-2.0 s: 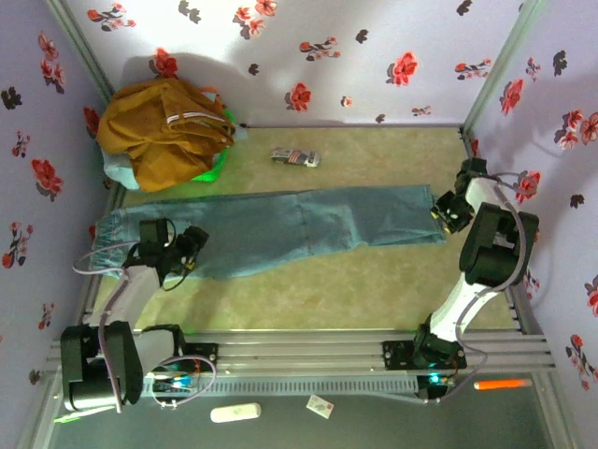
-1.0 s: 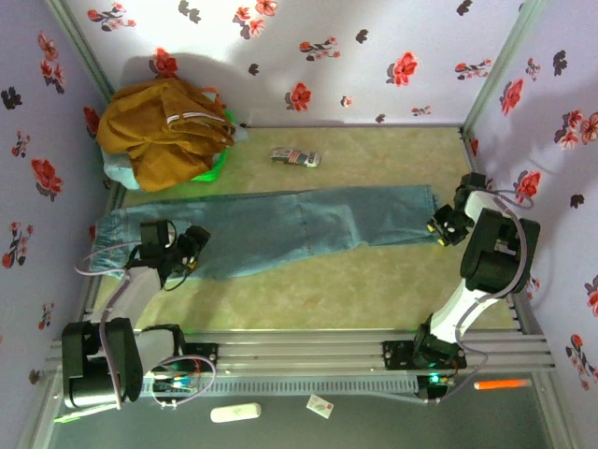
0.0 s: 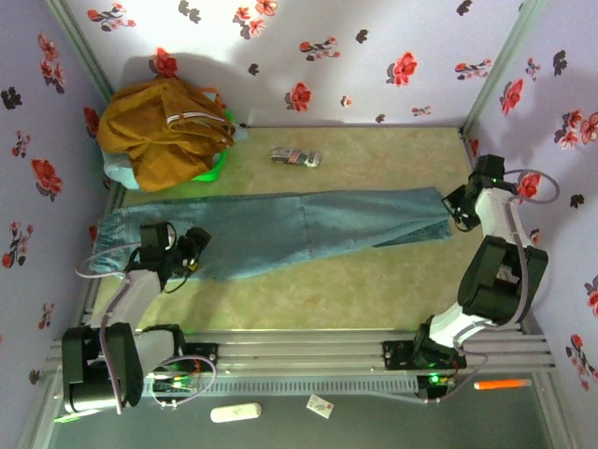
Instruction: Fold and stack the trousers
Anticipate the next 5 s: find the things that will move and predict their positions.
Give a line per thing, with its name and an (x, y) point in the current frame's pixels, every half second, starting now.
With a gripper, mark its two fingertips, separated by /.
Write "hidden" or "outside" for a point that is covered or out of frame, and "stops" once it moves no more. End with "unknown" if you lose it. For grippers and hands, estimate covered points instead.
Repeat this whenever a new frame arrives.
blue denim trousers: (262, 231) (262, 232) (263, 233) (263, 233) (263, 233) (263, 232) (263, 231) (263, 231) (262, 230) (256, 229) (246, 230)
robot's left gripper: (197, 258)/(208, 238) (198, 259)/(210, 238) (199, 256)/(210, 235) (199, 256)/(211, 234) (199, 255)/(211, 234) (199, 255)/(211, 234) (200, 253)/(213, 232) (200, 251)/(213, 231) (200, 251)/(213, 231) (205, 240)/(219, 220) (196, 247)/(209, 225)
robot's right gripper: (454, 215)/(454, 215) (450, 230)/(460, 243) (428, 192)/(438, 200) (432, 194)/(441, 200) (435, 195)/(440, 198) (443, 189)/(444, 189) (444, 180)/(458, 190) (441, 228)/(452, 242) (446, 223)/(446, 224) (432, 180)/(432, 180) (296, 193)/(296, 193)

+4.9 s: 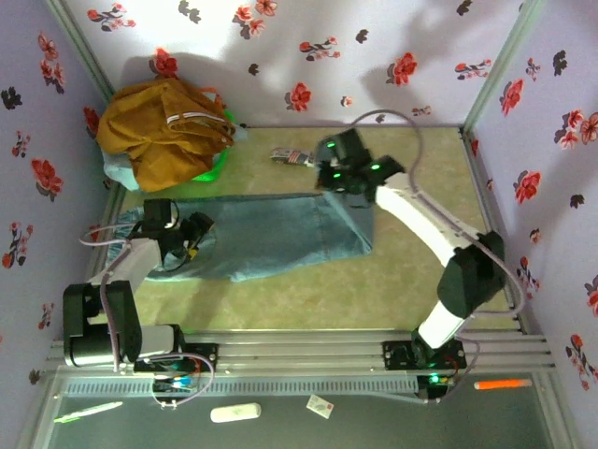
blue denim trousers: (252, 228) (231, 235) (229, 236) (229, 236) (229, 236) (229, 236) (229, 236) (229, 236) (232, 236) (282, 230) (328, 224)
robot's left gripper: (197, 247)/(210, 225) (193, 252)/(206, 230) (194, 252)/(205, 230) (193, 249)/(205, 226) (220, 225)/(235, 211) (238, 214)/(239, 213) (225, 211)/(241, 204) (202, 216)/(229, 203) (186, 225)/(214, 210) (181, 227)/(208, 208) (193, 248)/(200, 242)
robot's right gripper: (326, 179)/(326, 179) (254, 233)/(255, 233) (247, 222)/(248, 222) (243, 261)/(261, 259) (321, 210)/(340, 214) (333, 219)/(352, 223) (339, 219)/(357, 224) (335, 217)/(353, 222) (338, 233)/(339, 233) (408, 224)/(409, 225) (420, 200)/(421, 200)

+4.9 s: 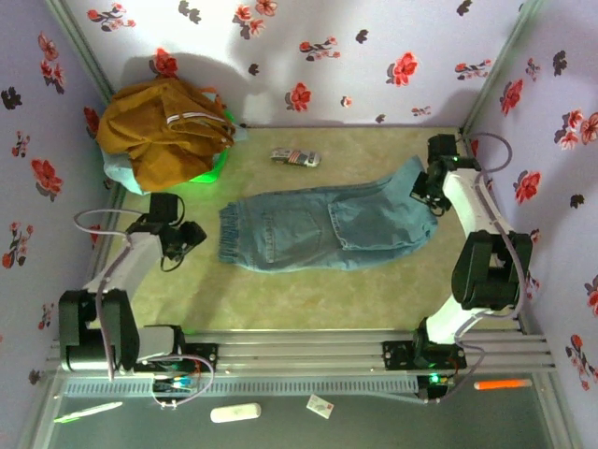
blue denim trousers: (332, 224) (313, 228) (294, 231) (282, 233) (280, 233) stops
robot's left gripper: (186, 247)/(199, 236) (217, 246)/(218, 245) (221, 244)/(222, 244) (221, 244)/(222, 243) (190, 254)/(204, 240) (233, 221)/(243, 216) (216, 250)/(223, 243) (210, 212)/(224, 201) (219, 220)/(236, 210) (203, 213)/(226, 201) (210, 275)/(232, 264)
robot's right gripper: (425, 200)/(426, 201) (355, 191)/(356, 191) (270, 209)/(271, 209) (235, 230)/(240, 231) (261, 200)/(275, 207) (327, 241)/(327, 241) (321, 257)/(321, 258) (322, 202)/(335, 207) (321, 208)/(331, 214) (329, 194)/(342, 201) (322, 264)/(334, 267)

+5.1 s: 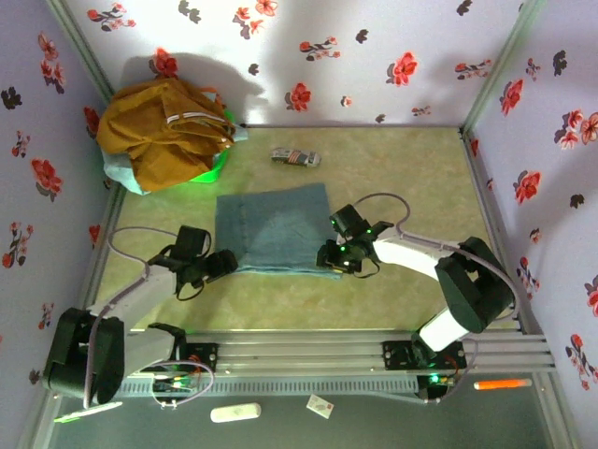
blue denim trousers: (278, 232) (281, 230) (297, 226) (342, 219) (381, 213) (387, 205) (411, 185) (422, 177) (421, 170) (420, 158) (420, 150)
robot's left gripper: (211, 274)/(232, 264) (205, 253)/(227, 241) (227, 246)/(232, 244) (292, 227)/(297, 226) (292, 232)/(309, 227) (225, 251)/(248, 242) (216, 256)/(239, 247) (218, 258)/(242, 248) (224, 247)/(248, 236) (229, 233)/(253, 222) (225, 234)/(249, 223)
robot's right gripper: (322, 264)/(334, 267) (339, 251)/(354, 255) (340, 230)/(356, 232) (384, 218)/(401, 224) (373, 231)/(394, 235) (357, 251)/(378, 254) (382, 213)/(401, 220) (412, 209)/(434, 217) (432, 208)/(450, 218) (425, 179)/(440, 191) (426, 177)/(442, 189)

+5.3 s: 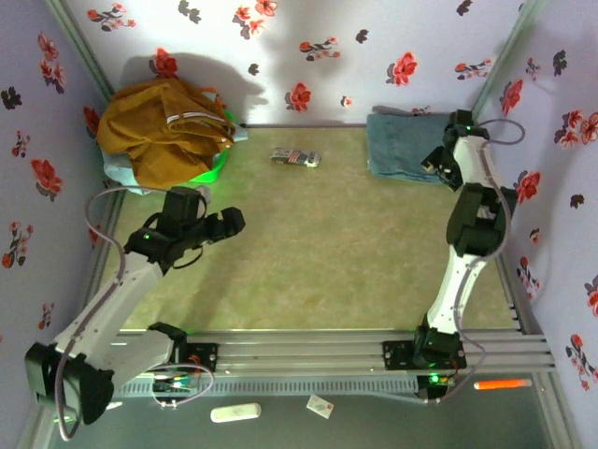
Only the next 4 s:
robot's left gripper: (213, 229)/(239, 219) (167, 241)/(202, 229) (171, 242)/(206, 236) (170, 227)/(206, 230) (155, 220)/(188, 215) (154, 211)/(186, 204) stops
robot's right gripper: (430, 171)/(448, 186) (385, 170)/(412, 187) (357, 218)/(387, 208) (366, 205)/(400, 199) (407, 196)/(440, 204) (396, 210)/(428, 214) (404, 206)/(435, 212) stops

